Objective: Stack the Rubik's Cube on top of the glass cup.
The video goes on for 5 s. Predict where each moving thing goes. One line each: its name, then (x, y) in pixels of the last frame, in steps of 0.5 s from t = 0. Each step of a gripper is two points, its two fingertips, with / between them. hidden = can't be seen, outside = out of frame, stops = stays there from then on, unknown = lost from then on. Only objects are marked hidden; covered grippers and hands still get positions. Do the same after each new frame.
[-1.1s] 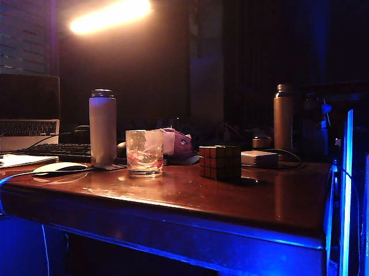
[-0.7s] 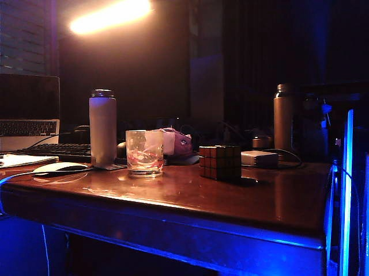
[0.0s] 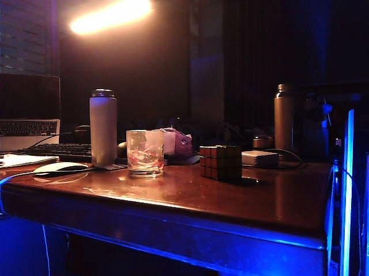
Rubik's Cube: (220, 162) (220, 162) (220, 162) (220, 162) (220, 162) (220, 163) (223, 162) (200, 102) (165, 100) (148, 114) (146, 115)
robot's right gripper: outside (344, 30)/(346, 30) (239, 95)/(241, 95) (201, 133)/(232, 138) (191, 153)/(223, 152) (197, 163)/(229, 160) (205, 166)/(229, 163) (180, 97)/(203, 97) (139, 110)/(162, 111) (131, 113)/(155, 114) (129, 113)/(153, 114)

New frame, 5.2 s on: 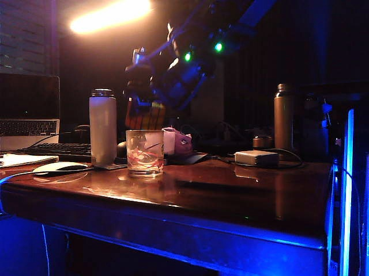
robot's right gripper: (128, 117)/(152, 118) (122, 115)/(154, 116) (126, 60)/(157, 64) (183, 6)/(185, 6) outside outside outside outside outside stops

